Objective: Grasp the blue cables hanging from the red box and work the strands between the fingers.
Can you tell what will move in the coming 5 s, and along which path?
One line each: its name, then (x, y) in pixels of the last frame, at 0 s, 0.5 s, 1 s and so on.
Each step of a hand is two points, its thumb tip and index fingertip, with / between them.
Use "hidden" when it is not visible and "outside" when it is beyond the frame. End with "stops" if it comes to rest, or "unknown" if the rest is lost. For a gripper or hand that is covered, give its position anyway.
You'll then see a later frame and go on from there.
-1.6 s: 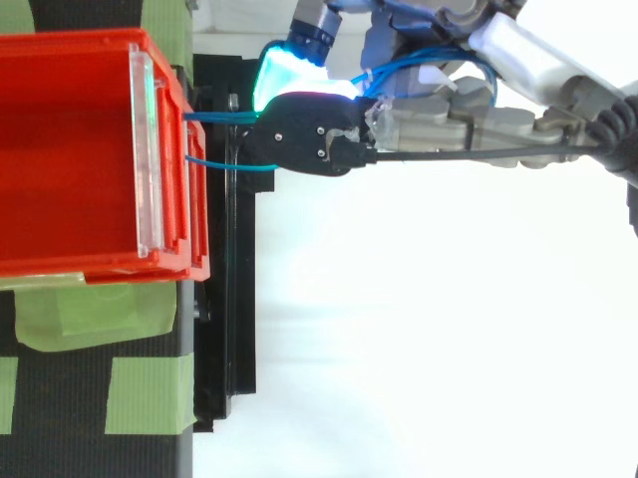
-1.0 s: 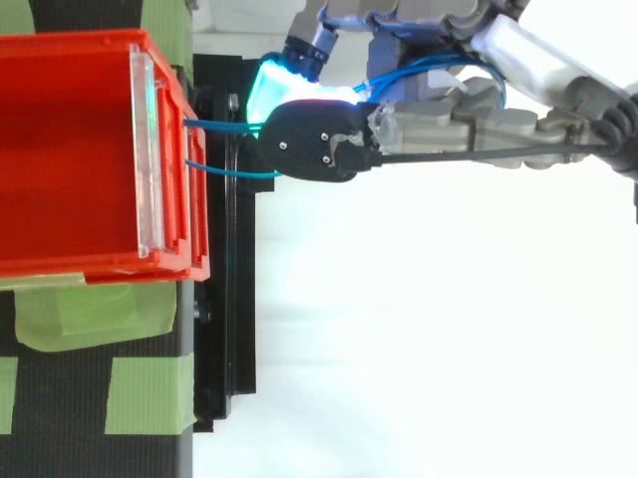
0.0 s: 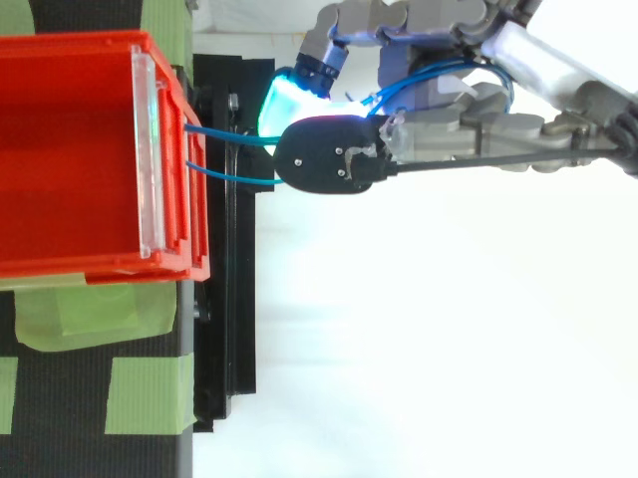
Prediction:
blue cable bundle: (350, 123) (351, 122) (350, 119) (349, 122) (347, 137) (349, 165) (349, 187) (348, 202) (348, 207) (351, 192) (351, 192)
robot hand: (274, 156)/(269, 152) (278, 156)/(266, 144) (279, 154)/(266, 139) (278, 156)/(268, 142) (279, 173)/(265, 163) (289, 211)/(287, 191) (302, 245)/(292, 218) (305, 281)/(297, 234) (300, 284)/(301, 242) (292, 255)/(287, 218) (291, 255)/(279, 214)

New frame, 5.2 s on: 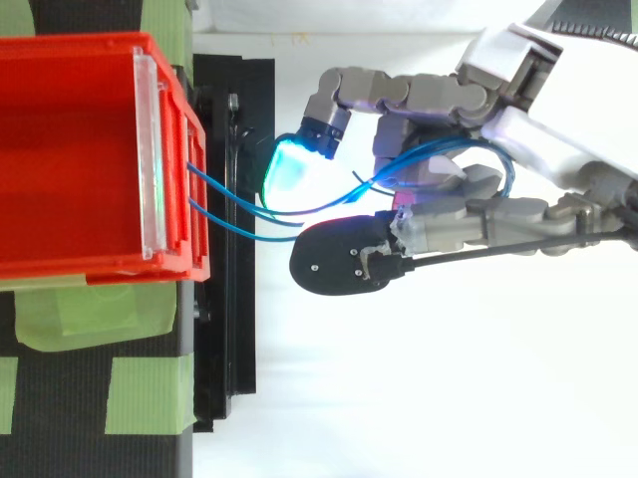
blue cable bundle: (351, 194) (350, 198) (349, 201) (349, 202) (348, 199) (347, 192) (347, 186) stops
robot hand: (291, 259)/(277, 216) (292, 257)/(281, 227) (293, 254)/(284, 239) (291, 253)/(285, 239) (288, 250)/(284, 231) (285, 243)/(283, 219) (284, 236)/(281, 211) (285, 233)/(277, 207) (286, 233)/(274, 207) (290, 226)/(265, 219) (290, 228)/(265, 223)

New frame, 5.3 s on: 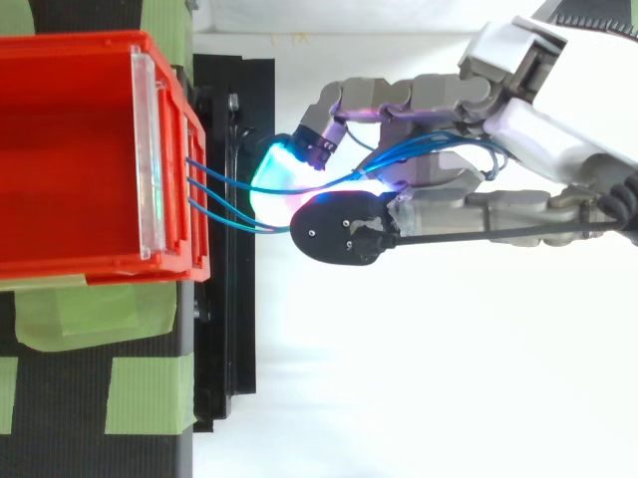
blue cable bundle: (347, 183) (345, 187) (343, 188) (342, 189) (341, 188) (342, 185) (341, 184) (339, 176) (339, 174) (339, 173) (347, 160)
robot hand: (291, 227)/(265, 223) (288, 237)/(267, 228) (289, 242)/(266, 230) (290, 246)/(266, 231) (290, 245)/(266, 231) (289, 237)/(266, 229) (287, 229)/(264, 225) (291, 212)/(263, 220) (289, 201)/(262, 219) (290, 196)/(259, 222) (286, 182)/(255, 209)

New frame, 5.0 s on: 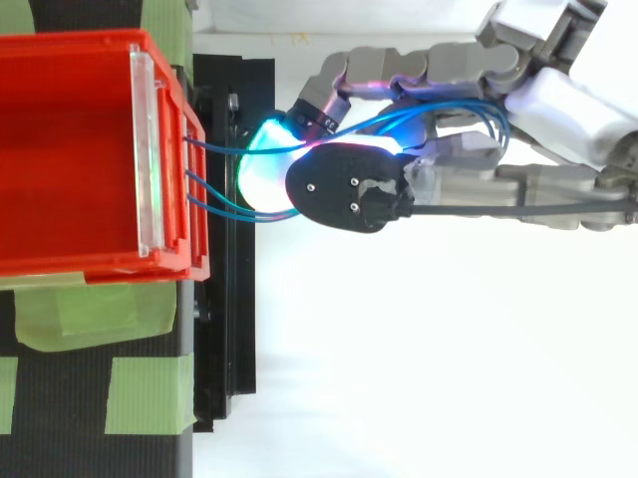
blue cable bundle: (347, 160) (348, 159) (347, 158) (345, 158) (341, 167) (341, 200) (345, 230) (347, 223) (346, 194) (347, 186) (346, 200)
robot hand: (286, 182)/(255, 209) (295, 181)/(265, 208) (295, 177)/(262, 207) (287, 171)/(251, 206) (283, 171)/(240, 215) (291, 201)/(242, 250) (320, 252)/(264, 286) (352, 256)/(287, 273) (369, 209)/(309, 221) (370, 211)/(316, 209) (359, 256)/(311, 228)

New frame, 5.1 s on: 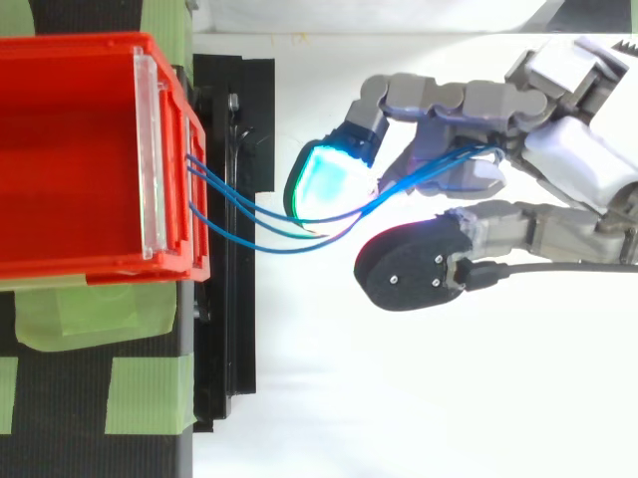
blue cable bundle: (346, 203) (349, 222) (341, 247) (336, 259) stops
robot hand: (357, 266)/(309, 233) (348, 281)/(323, 257) (323, 311)/(309, 284) (310, 326)/(300, 295) (312, 328)/(306, 298) (318, 329)/(314, 298) stops

